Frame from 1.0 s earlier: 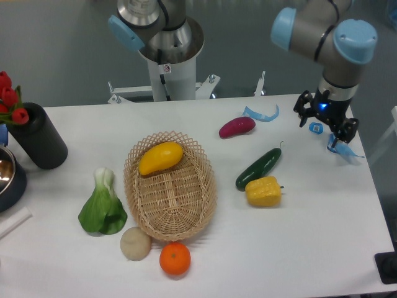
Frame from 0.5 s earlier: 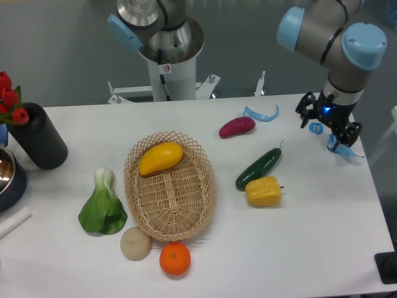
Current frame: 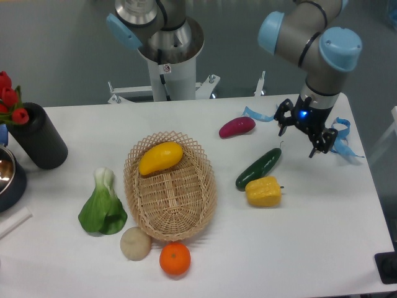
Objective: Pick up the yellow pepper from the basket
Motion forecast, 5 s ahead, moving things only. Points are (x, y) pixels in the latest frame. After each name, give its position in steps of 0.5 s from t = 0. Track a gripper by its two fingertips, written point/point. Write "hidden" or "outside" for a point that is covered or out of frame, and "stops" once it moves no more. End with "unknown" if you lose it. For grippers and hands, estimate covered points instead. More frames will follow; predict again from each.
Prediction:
yellow bell pepper: (264, 192) (264, 192) (264, 192) (264, 192) (264, 192) (263, 196) (262, 199) (262, 201) (262, 205) (266, 202) (281, 191)
gripper: (309, 153)/(281, 133) (310, 163)/(282, 144) (301, 183)/(274, 161) (295, 193)/(269, 171) (286, 198)/(263, 175) (284, 196)/(266, 176) (282, 206)/(263, 186) (286, 209)/(263, 186) (278, 214)/(255, 191) (276, 209)/(260, 193) (295, 192)/(276, 178)

